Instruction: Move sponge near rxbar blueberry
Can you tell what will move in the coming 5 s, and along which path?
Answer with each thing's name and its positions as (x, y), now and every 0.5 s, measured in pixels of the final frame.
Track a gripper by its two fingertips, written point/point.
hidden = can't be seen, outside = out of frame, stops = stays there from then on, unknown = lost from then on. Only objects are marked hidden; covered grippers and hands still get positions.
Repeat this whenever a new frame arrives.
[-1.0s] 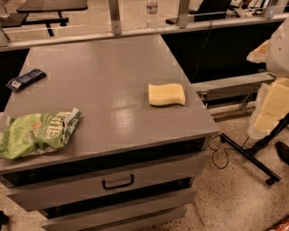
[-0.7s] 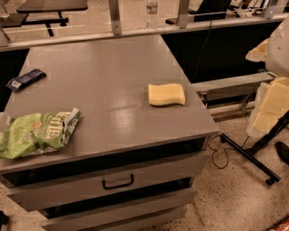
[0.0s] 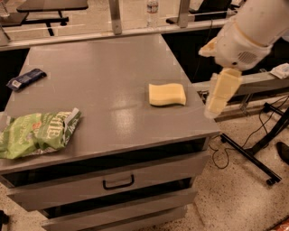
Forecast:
yellow sponge: (167, 95) (167, 95) (167, 95) (166, 96) (164, 92) (154, 77) (129, 59) (105, 53) (82, 53) (65, 58) (58, 64)
robot gripper: (210, 116)/(200, 53) (186, 110)/(177, 60) (175, 109)/(169, 72) (172, 106)/(168, 83) (169, 101)/(165, 83) (160, 86)/(156, 67) (136, 68)/(133, 50) (112, 62)/(111, 44) (88, 62)/(89, 45) (70, 67)/(72, 50) (62, 73)/(64, 56)

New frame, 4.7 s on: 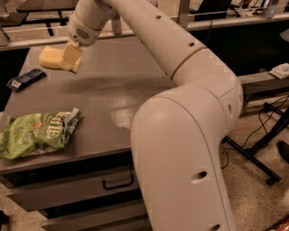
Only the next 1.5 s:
yellow sponge: (60, 59) (57, 66) (54, 73) (52, 77)
robot gripper: (65, 69)/(67, 51) (61, 76)/(63, 58) (57, 82)/(60, 65) (55, 87)/(57, 70)

